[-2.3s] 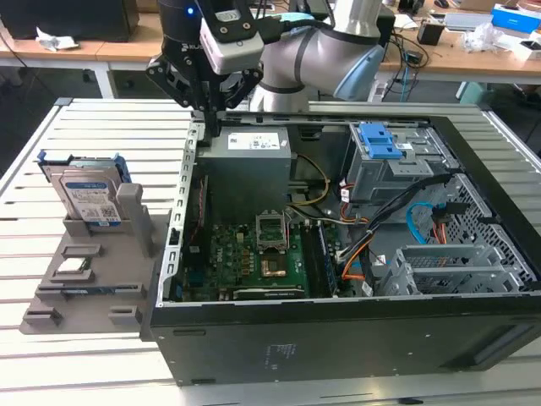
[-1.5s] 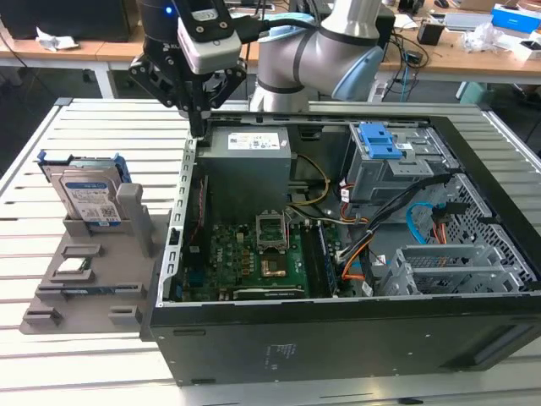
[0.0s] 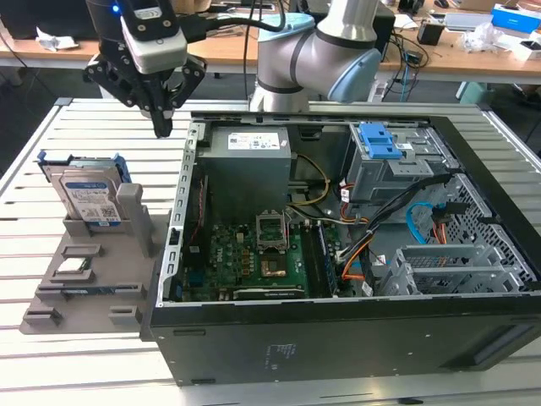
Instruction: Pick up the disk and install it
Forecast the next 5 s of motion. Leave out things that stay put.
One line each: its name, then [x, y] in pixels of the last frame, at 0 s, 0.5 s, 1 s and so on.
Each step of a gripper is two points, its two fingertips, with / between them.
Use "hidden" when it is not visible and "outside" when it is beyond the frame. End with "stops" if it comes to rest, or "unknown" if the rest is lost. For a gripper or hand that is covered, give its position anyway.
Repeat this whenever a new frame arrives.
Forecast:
black robot gripper: [159, 137]/[167, 136] [149, 137]/[156, 136] [138, 137]/[146, 136] [128, 137]/[135, 136] [118, 137]/[125, 136] [108, 137]/[115, 136] [99, 137]/[106, 136] [90, 137]/[97, 136] [80, 137]/[87, 136] [72, 137]/[79, 136] [64, 137]/[72, 136]

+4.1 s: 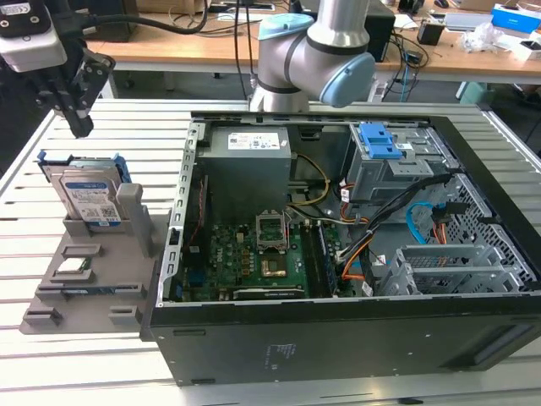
black robot gripper: [79, 137]/[85, 136] [71, 137]/[78, 136] [63, 137]/[70, 136] [55, 137]/[62, 136] [48, 137]/[55, 136] [40, 137]/[48, 136] [33, 137]/[41, 136] [26, 137]/[33, 135] [18, 137]/[26, 135] [11, 137]/[18, 135] [6, 137]/[13, 135]

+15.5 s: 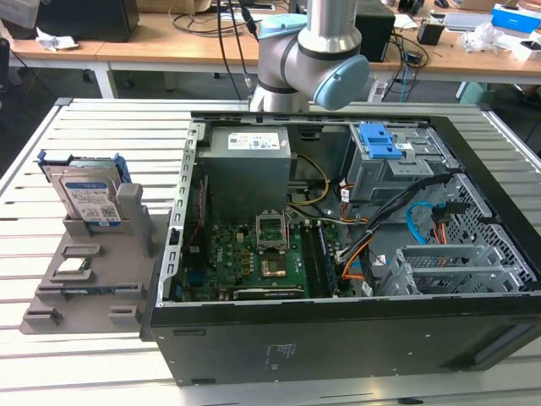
black robot gripper: [5, 137]/[9, 133] [5, 137]/[9, 133] [5, 137]/[9, 132] [5, 137]/[9, 132] [4, 138]/[11, 129] [2, 139]/[13, 125] [1, 140]/[14, 122] [1, 140]/[18, 118] [4, 140]/[23, 118] [7, 141]/[27, 118] [10, 142]/[30, 119]

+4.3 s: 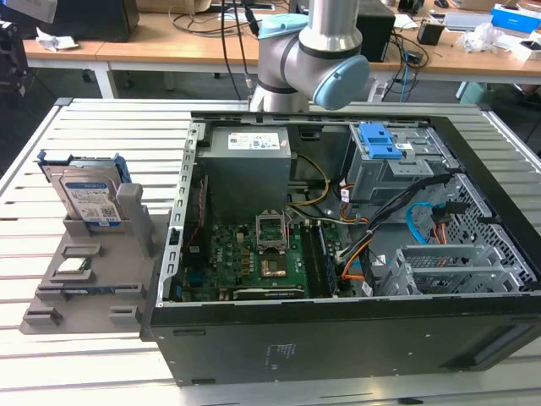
black robot gripper: [6, 140]/[26, 118] [9, 141]/[29, 119] [11, 143]/[31, 120] [14, 145]/[34, 122] [17, 147]/[36, 124] [19, 150]/[39, 126] [23, 153]/[43, 129] [30, 158]/[50, 134] [38, 162]/[57, 139] [47, 168]/[66, 144] [55, 172]/[73, 149]

